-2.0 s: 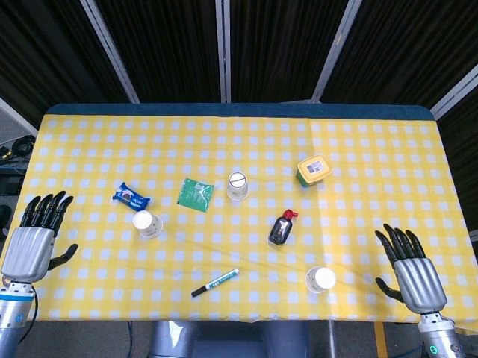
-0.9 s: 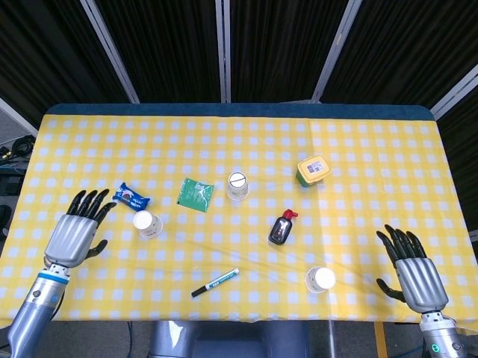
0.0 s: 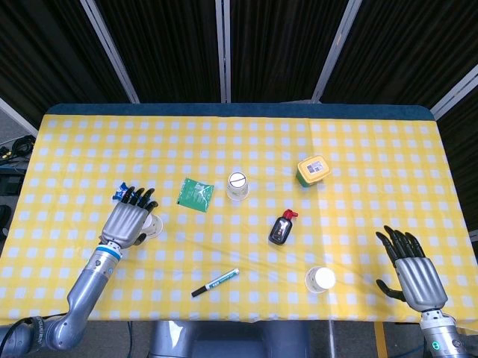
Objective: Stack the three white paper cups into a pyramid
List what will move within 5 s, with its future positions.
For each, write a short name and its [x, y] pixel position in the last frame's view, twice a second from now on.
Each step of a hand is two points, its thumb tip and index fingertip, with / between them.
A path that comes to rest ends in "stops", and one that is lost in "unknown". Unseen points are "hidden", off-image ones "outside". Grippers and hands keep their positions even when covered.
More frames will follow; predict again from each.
white paper cup: [148, 224] [148, 224] [158, 221] [181, 202] [200, 186] [217, 187] [227, 189] stops
white paper cup with black line: [238, 186] [238, 186] [238, 186] [238, 186] [238, 186] [242, 186] [248, 185] stops
left robot hand: [144, 236]/[157, 204] [143, 233]/[151, 207] [149, 229]/[158, 204] [172, 209]/[182, 184] [192, 193]/[204, 167] [210, 194]/[222, 168] [220, 196]/[232, 170] [216, 193]/[233, 156] [186, 198]/[200, 155] [118, 229]/[124, 181] [97, 240]/[100, 192]
right robot hand: [377, 280]/[376, 233] [377, 281]/[376, 233] [379, 280]/[378, 233] [388, 274]/[391, 226] [396, 269]/[402, 222] [398, 268]/[404, 221] [397, 269]/[402, 222] [396, 270]/[401, 223] [392, 275]/[396, 226] [380, 284]/[380, 233] [356, 299]/[347, 255]

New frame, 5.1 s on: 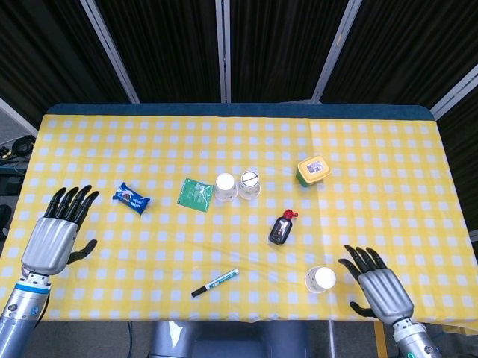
white paper cup: [320, 280] [320, 280] [319, 280] [312, 265] [289, 222] [247, 193] [232, 179] [233, 177] [238, 176] [239, 178] [239, 181]
left robot hand: [96, 241]/[98, 192] [98, 242]/[101, 193] [98, 241]/[102, 193] [97, 240]/[100, 191] [93, 233]/[94, 184] [90, 227]/[88, 177] [87, 223]/[83, 173] stops
right robot hand: [351, 303]/[339, 260] [336, 302]/[322, 263] [333, 294]/[324, 266] [325, 275]/[319, 250] [302, 232]/[297, 207] [259, 199]/[253, 176] [243, 185]/[237, 162] [243, 183]/[238, 160] [247, 182]/[242, 158] [252, 181]/[244, 152] [274, 187]/[265, 148]

